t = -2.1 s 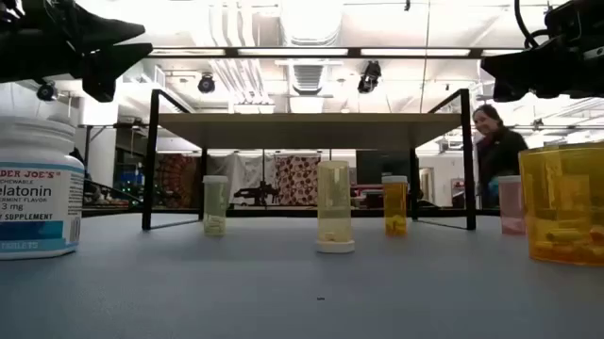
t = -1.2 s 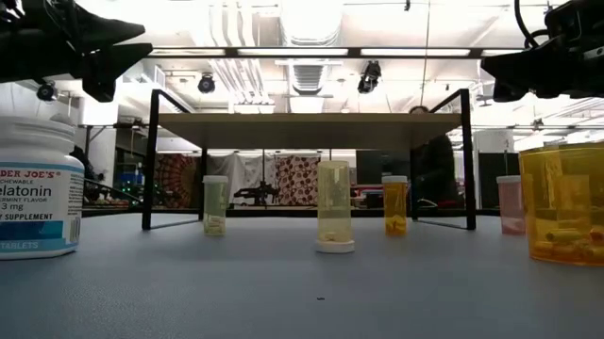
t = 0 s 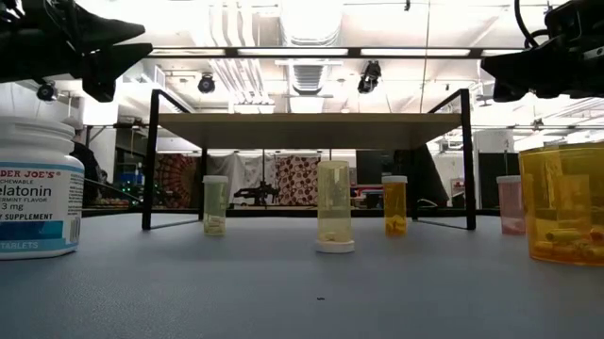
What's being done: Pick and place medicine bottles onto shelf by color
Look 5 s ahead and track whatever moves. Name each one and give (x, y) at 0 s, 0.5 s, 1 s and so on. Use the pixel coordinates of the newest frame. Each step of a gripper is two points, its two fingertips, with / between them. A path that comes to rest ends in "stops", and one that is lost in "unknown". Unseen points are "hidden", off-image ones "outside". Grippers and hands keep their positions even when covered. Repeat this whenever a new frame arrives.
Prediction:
robot's left gripper: (156, 58)/(150, 44) (156, 58)/(150, 44) (152, 38)/(145, 20) (146, 22)/(138, 1) (153, 27)/(146, 4) outside outside (343, 49)/(349, 16) (344, 136)/(351, 125) (330, 171)/(338, 163) (333, 168)/(336, 165)
robot's right gripper: (480, 81)/(480, 81) (480, 81)/(480, 81) (480, 68)/(480, 68) (479, 64)/(479, 64) (477, 74)/(477, 74) (476, 75)/(476, 75) (480, 79)/(480, 79) (483, 81)/(483, 81) (484, 88)/(484, 88) stops

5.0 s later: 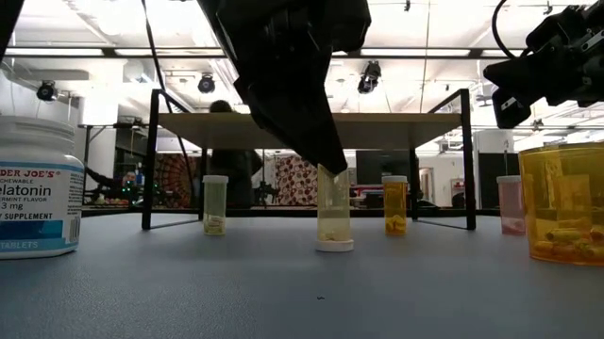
pale yellow translucent pill bottle: (334, 206) (350, 162) hidden hidden hidden hidden hidden hidden hidden hidden hidden
robot's left gripper: (333, 168)/(336, 165) (349, 119)/(351, 115) outside outside outside outside outside outside outside outside outside
robot's right gripper: (484, 91)/(484, 91) (484, 91)/(484, 91) (489, 33)/(489, 33) outside outside outside outside outside outside outside outside

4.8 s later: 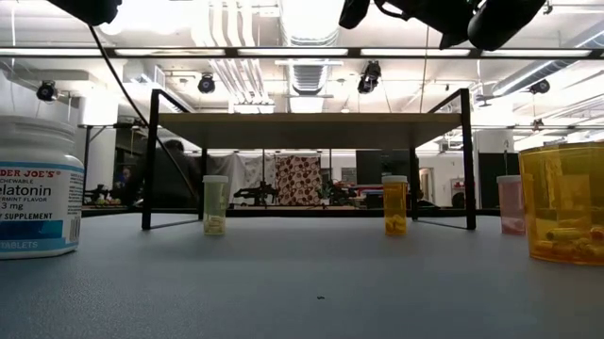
pale yellow translucent pill bottle: hidden hidden (366, 57) (378, 84) (382, 96) stops
robot's left gripper: outside outside outside outside outside outside outside outside (210, 21)/outside (75, 84)/(41, 53) (54, 118)/(16, 89)
robot's right gripper: outside outside (369, 52)/(368, 58) (385, 86)/(383, 90) (381, 83)/(379, 89) (385, 47)/(381, 55) (382, 61)/(382, 61) (394, 7)/(394, 8) (414, 8)/(414, 9) stops

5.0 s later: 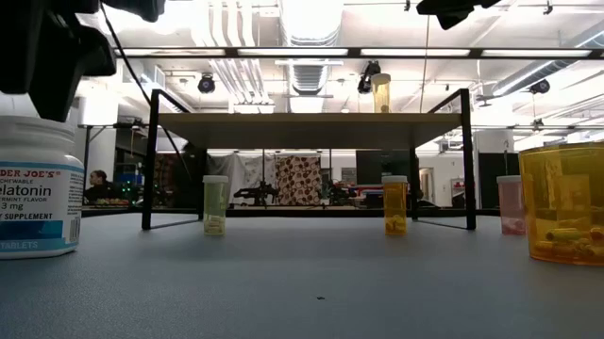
white melatonin bottle with blue label: (31, 188) (31, 188) (31, 188) (84, 82) (187, 18) (218, 59) (208, 86) stops
robot's left gripper: (54, 118)/(16, 89) (52, 143)/(12, 120) (45, 151)/(11, 135) (63, 87)/(34, 52) outside (214, 62)/(206, 53) (208, 75)/(201, 67) (210, 77)/(199, 65) (213, 60)/(202, 46) outside outside
robot's right gripper: (417, 8)/(417, 8) (418, 9)/(417, 9) (418, 9)/(418, 9) (418, 9)/(418, 10) (418, 9)/(418, 9) (418, 9)/(418, 9) (418, 9)/(417, 9) (418, 9)/(417, 9) (417, 7)/(416, 8) (418, 14)/(418, 15) (415, 27)/(415, 27)

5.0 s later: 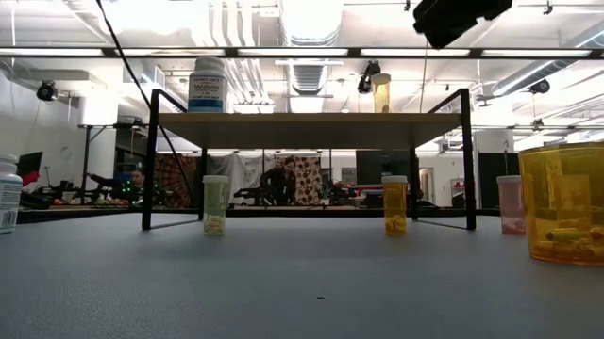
robot's left gripper: outside outside outside outside (189, 120)/(178, 112) (176, 141)/(177, 135) (27, 73)/(2, 46) outside outside outside outside
robot's right gripper: (415, 27)/(415, 27) (397, 11)/(397, 12) outside outside outside outside outside outside outside stops

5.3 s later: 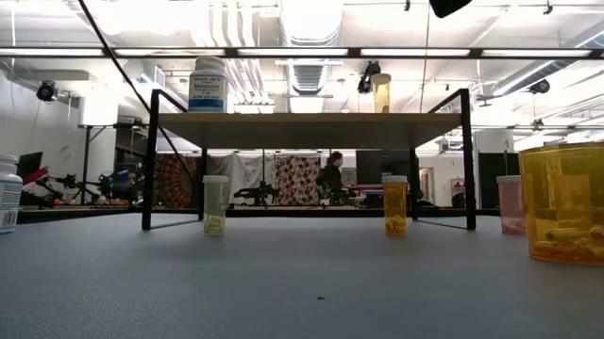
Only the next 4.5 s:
small plain white bottle: hidden hidden hidden (299, 52) (281, 90) (276, 101) (285, 104) (298, 105) (305, 105) (306, 105)
robot's left gripper: outside outside outside (285, 26)/(288, 15) (269, 82)/(269, 78) (267, 88)/(268, 82) (277, 41)/(277, 31) outside outside outside
robot's right gripper: outside outside outside outside outside outside outside (389, 9)/(389, 10) (331, 32)/(331, 32) (314, 75)/(306, 72)

